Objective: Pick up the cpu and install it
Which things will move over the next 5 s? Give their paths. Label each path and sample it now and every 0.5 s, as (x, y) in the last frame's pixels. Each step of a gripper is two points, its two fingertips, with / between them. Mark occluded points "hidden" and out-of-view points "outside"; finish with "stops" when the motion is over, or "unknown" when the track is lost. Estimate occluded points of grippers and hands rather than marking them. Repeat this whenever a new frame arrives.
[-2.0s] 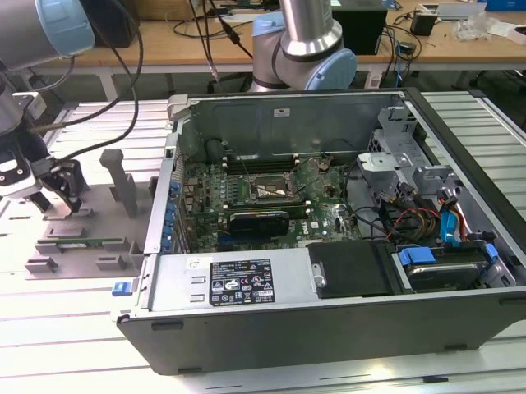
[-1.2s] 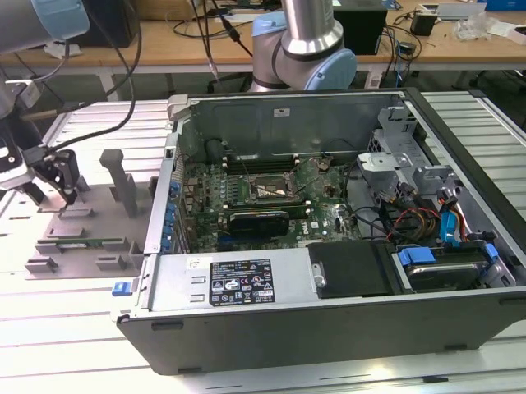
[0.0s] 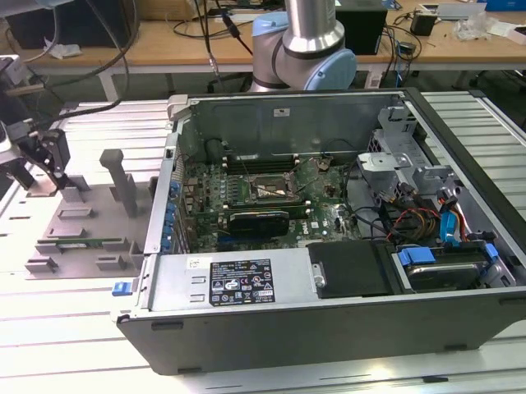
silver square CPU: (42, 188) (38, 181) (34, 175) (29, 168) (25, 161) (20, 151) (15, 141) (11, 135) (7, 129) (3, 122) (8, 120)
gripper: (61, 186)/(33, 186) (57, 178)/(28, 179) (53, 172)/(24, 173) (50, 167)/(20, 168) (45, 157)/(14, 158) (38, 143)/(7, 144) (35, 137)/(3, 138) (33, 132)/(1, 133) (29, 125)/outside (24, 117)/outside (25, 116)/outside

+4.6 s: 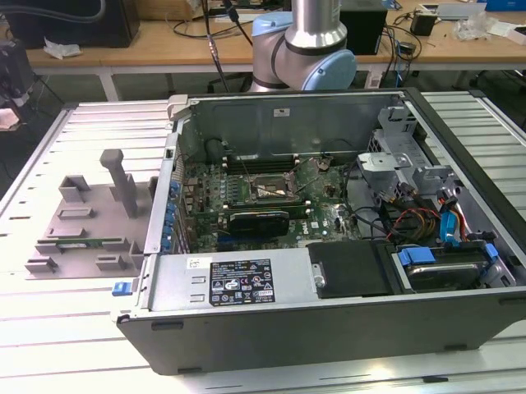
silver square CPU: (2, 121) (9, 120) (16, 120) (23, 119) (31, 119) (40, 119) (49, 118) (62, 118) (75, 117) (89, 117) (102, 117)
gripper: (24, 117)/outside (27, 116)/outside (34, 116)/(1, 117) (43, 116)/(9, 117) (55, 116)/(21, 117) (65, 116)/(32, 117) (74, 116)/(40, 117) (83, 116)/(49, 117) (94, 115)/(60, 116) (109, 115)/(75, 116) (123, 115)/(89, 116)

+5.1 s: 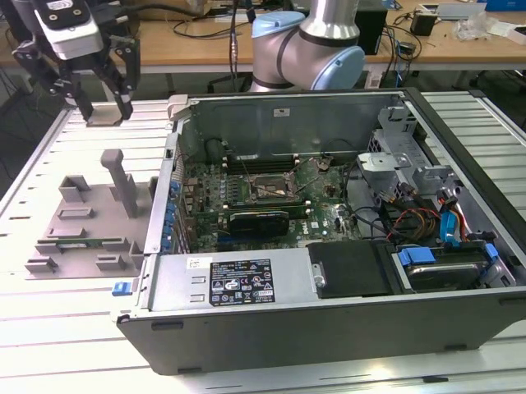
silver square CPU: (105, 117) (120, 115) (134, 114) (149, 113) (163, 113) (178, 112) (193, 112) (210, 111) (229, 110) (243, 110) (257, 110)
gripper: (125, 115)/(92, 116) (138, 115)/(105, 116) (153, 114)/(120, 115) (171, 114)/(138, 115) (185, 114)/(152, 115) (201, 114)/(168, 115) (215, 113)/(182, 114) (229, 113)/(196, 114) (246, 113)/(214, 114) (265, 113)/(233, 114) (284, 112)/(252, 113)

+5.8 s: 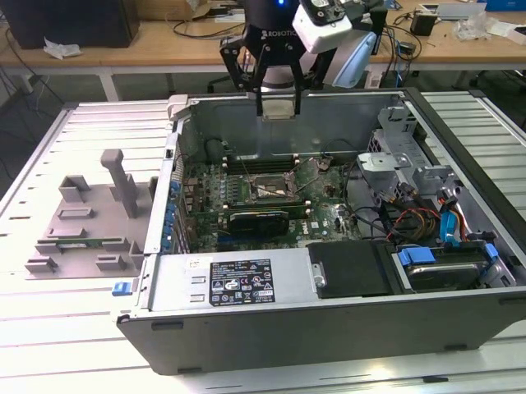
silver square CPU: (278, 109) (278, 118) (278, 126) (278, 133) (278, 140) (278, 147) (277, 153) (276, 156) (275, 157) stops
gripper: (295, 113)/(263, 113) (295, 119)/(264, 120) (295, 128)/(264, 129) (294, 134)/(264, 135) (293, 141)/(264, 142) (293, 149)/(264, 150) (292, 155)/(263, 156) (291, 159)/(263, 160) (290, 161)/(263, 162) stops

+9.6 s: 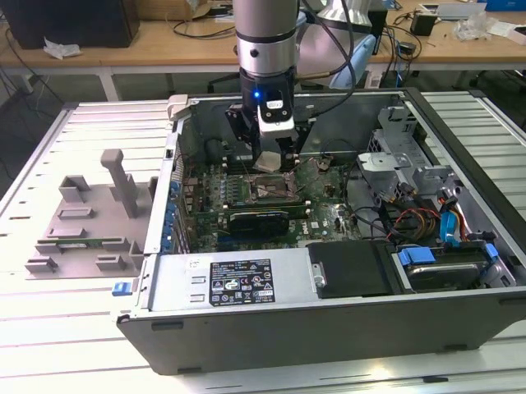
gripper: (283, 167)/(259, 161) (283, 168)/(260, 161) (283, 169)/(261, 160) (282, 170)/(262, 160) (282, 171)/(263, 160) (281, 172)/(264, 160) (279, 174)/(265, 159) (278, 174)/(266, 159) (276, 175)/(268, 160) stops

